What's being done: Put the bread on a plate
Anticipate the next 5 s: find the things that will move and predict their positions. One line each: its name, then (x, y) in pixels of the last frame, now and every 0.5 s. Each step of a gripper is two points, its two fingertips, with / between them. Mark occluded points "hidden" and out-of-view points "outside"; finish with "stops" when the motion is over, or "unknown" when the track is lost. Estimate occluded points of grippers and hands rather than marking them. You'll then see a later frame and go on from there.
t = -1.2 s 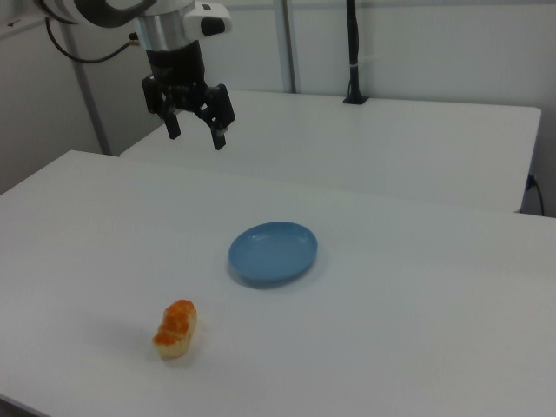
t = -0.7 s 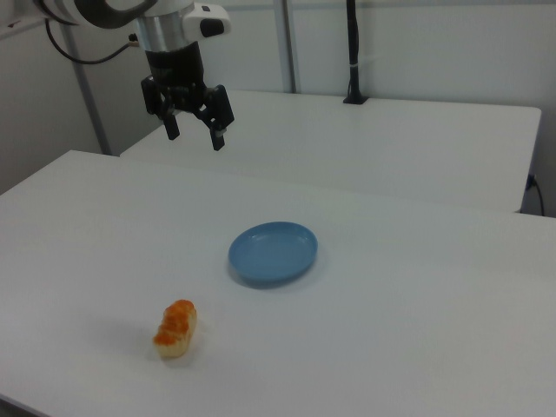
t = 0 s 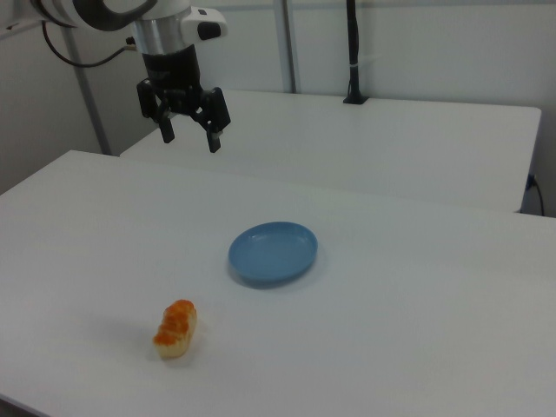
orange-topped bread roll: (175, 328) (175, 328) (175, 328) (175, 328) (175, 328) (176, 328) (176, 328) (177, 328) (188, 308) (205, 277) (222, 247)
gripper: (215, 150)/(173, 142) (215, 151)/(172, 144) (215, 156)/(172, 149) (209, 165)/(164, 158) (204, 210)/(155, 202) (206, 276)/(160, 268) (180, 293)/(141, 284) (191, 320)/(156, 316) (201, 326)/(168, 322) (197, 319)/(186, 318) (236, 246)/(225, 244)

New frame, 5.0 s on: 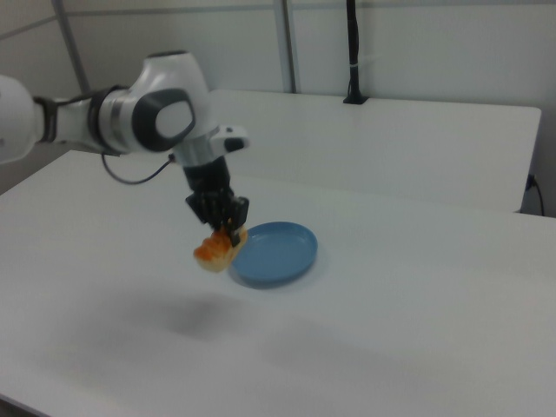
orange-topped bread roll: (221, 248) (246, 239) (269, 232) (272, 237) (275, 242) (277, 247) stops
gripper: (234, 248)/(224, 247) (268, 222)/(260, 220) (284, 231)/(276, 228) (285, 241)/(277, 238) (289, 242)/(269, 233) (291, 213)/(268, 203) (217, 153)/(183, 145) (185, 143)/(146, 136) (210, 149)/(167, 145) (213, 154)/(172, 149) (212, 154)/(171, 149)

